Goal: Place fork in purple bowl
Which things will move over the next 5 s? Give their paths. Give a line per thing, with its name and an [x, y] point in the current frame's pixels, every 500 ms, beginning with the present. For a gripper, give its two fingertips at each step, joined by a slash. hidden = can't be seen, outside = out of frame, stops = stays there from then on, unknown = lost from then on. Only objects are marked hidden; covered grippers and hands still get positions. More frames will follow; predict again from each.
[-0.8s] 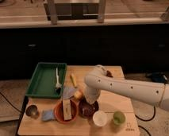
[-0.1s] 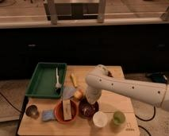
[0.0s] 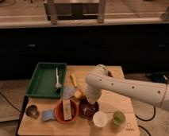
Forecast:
robot's right gripper: [96, 107]/[85, 99] [99, 108]/[83, 97] [100, 108]/[84, 97] stops

